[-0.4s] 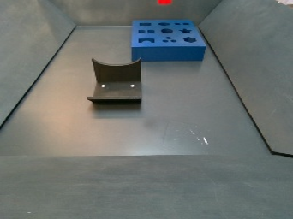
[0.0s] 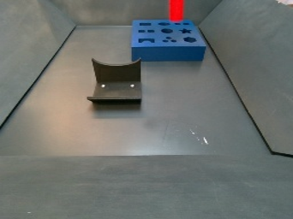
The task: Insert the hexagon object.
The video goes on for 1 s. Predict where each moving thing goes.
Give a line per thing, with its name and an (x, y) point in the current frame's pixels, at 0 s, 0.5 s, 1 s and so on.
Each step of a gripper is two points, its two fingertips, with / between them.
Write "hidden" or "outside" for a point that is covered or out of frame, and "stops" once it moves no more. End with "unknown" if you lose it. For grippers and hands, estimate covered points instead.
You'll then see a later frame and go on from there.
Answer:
red hexagonal peg: (176, 10) (188, 18) (199, 21)
robot gripper: outside (180, 3)/(198, 4) (193, 6)/(210, 7)

